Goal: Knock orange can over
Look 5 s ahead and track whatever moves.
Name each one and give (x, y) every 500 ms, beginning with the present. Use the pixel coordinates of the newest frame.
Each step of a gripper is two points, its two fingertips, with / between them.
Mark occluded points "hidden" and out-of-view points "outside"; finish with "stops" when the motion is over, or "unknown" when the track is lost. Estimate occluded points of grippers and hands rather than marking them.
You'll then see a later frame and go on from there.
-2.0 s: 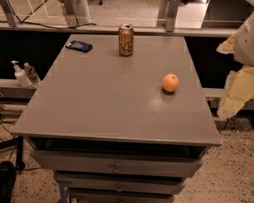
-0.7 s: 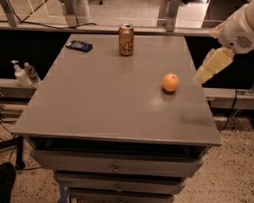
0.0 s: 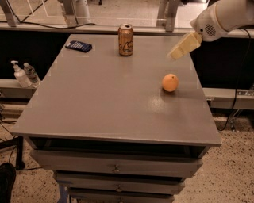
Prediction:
orange can: (126, 40) (126, 40) (126, 40) (126, 40) (126, 40) (126, 40) (126, 40) (124, 41) (117, 44) (117, 45) (122, 44)
robot gripper: (169, 58)/(191, 24) (167, 57)/(189, 24) (159, 52)/(182, 25) (144, 49)/(162, 27) (131, 47)/(145, 28) (125, 46)/(138, 26) (122, 44)/(135, 23) (118, 43)/(128, 23) (113, 45)/(120, 27) (115, 42)/(118, 25) (117, 35)/(117, 17)

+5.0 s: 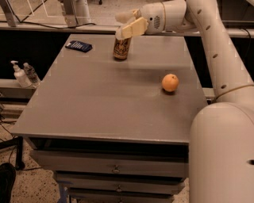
orange can: (122, 44) (120, 43) (119, 44) (118, 44) (118, 44) (118, 44) (118, 44) (114, 46) (106, 50) (99, 63) (93, 73)
robot gripper: (117, 35)/(117, 17) (123, 35)/(125, 16) (128, 38)/(135, 18) (132, 42)/(143, 22) (127, 43)/(141, 24) (119, 43)/(133, 24) (110, 42)/(122, 23) (106, 45)/(115, 29) (106, 47)/(111, 35) (108, 39)/(108, 28) (111, 35)/(111, 24)

